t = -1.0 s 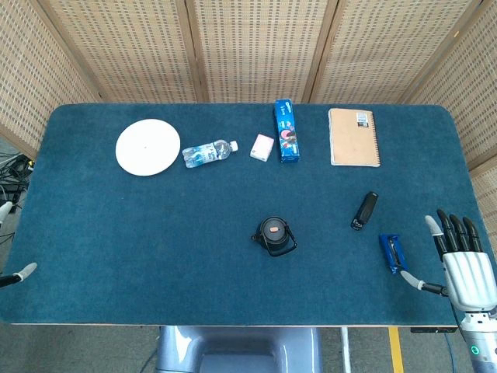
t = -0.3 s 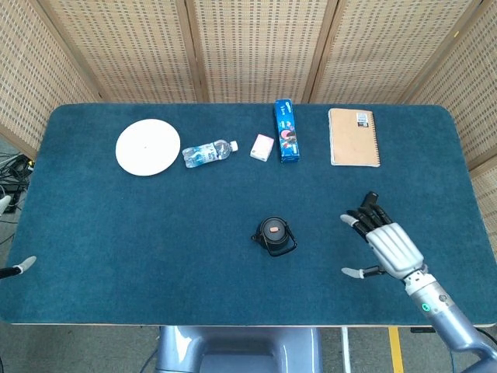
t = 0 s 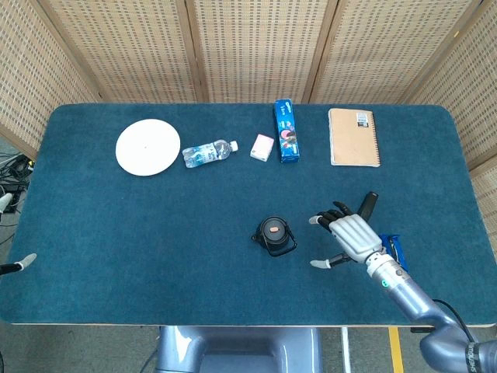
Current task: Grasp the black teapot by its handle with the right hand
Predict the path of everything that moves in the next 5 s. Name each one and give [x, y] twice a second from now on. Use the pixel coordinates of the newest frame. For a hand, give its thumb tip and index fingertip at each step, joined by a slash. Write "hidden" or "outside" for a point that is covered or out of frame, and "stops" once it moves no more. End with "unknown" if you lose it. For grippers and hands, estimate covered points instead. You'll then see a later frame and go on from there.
right robot hand: [311, 263]/[310, 221] [280, 267]/[283, 236] [272, 267]/[274, 236] [265, 278]/[268, 248] [267, 278]/[274, 251] [263, 266]/[278, 247] [263, 263]/[278, 246] [263, 253]/[277, 245] [263, 248]/[276, 244] [262, 244]/[274, 243] [262, 240]/[276, 240]

